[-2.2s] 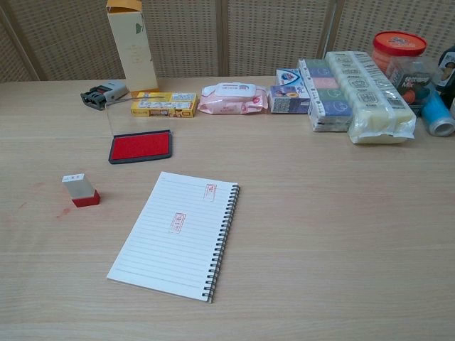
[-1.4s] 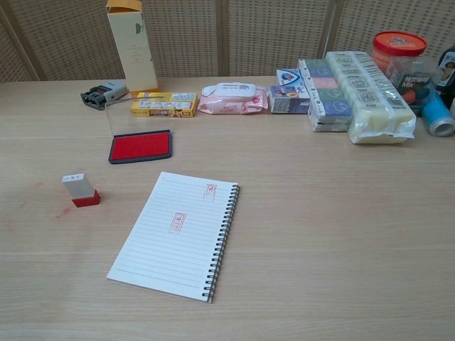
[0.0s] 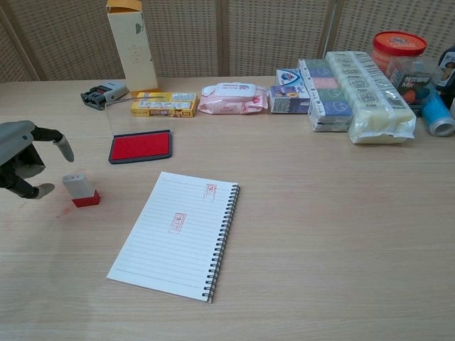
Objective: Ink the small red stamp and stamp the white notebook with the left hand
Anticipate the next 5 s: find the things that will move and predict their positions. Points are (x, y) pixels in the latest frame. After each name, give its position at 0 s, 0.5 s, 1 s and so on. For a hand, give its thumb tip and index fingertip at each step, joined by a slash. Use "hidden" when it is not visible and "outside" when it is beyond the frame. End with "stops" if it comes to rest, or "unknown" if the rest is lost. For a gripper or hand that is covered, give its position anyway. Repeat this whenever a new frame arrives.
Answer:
small red and white stamp: (82, 190) (82, 190) (82, 190) (81, 190) (79, 188) (78, 169) (90, 119) (104, 120) (113, 130) (120, 137) (121, 140)
left robot hand: (52, 187)/(71, 159) (61, 192)/(78, 168) (67, 184)/(82, 168) (68, 183)/(80, 173) (65, 183)/(76, 175) (63, 163)/(74, 155) (76, 111)/(87, 105) (93, 114)/(103, 108) (104, 123)/(114, 118) (111, 131)/(121, 126) (113, 135)/(123, 131)

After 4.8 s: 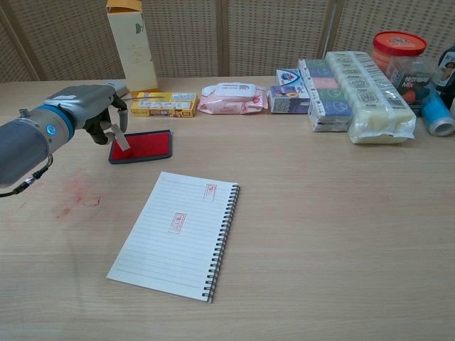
small red and white stamp: (122, 140) (121, 140) (122, 120) (134, 151) (151, 170) (161, 174) (161, 176) (161, 176) (159, 166) (137, 130) (77, 149)
left robot hand: (113, 135)/(123, 131) (112, 136)/(122, 132) (111, 113)/(122, 109) (122, 141)/(135, 140) (141, 161)/(153, 161) (152, 164)/(163, 166) (153, 167)/(164, 170) (154, 170)/(165, 173) (151, 160)/(163, 162) (126, 124)/(140, 123) (65, 144)/(78, 141)

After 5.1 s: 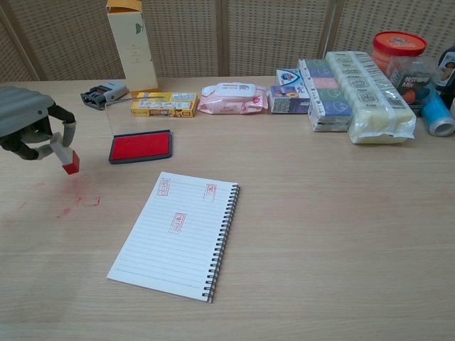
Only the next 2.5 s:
small red and white stamp: (65, 153) (67, 172) (74, 170) (81, 168) stops
left robot hand: (53, 148)/(65, 145) (53, 167)/(64, 161) (57, 165)/(63, 154) (61, 158)/(68, 146) outside outside

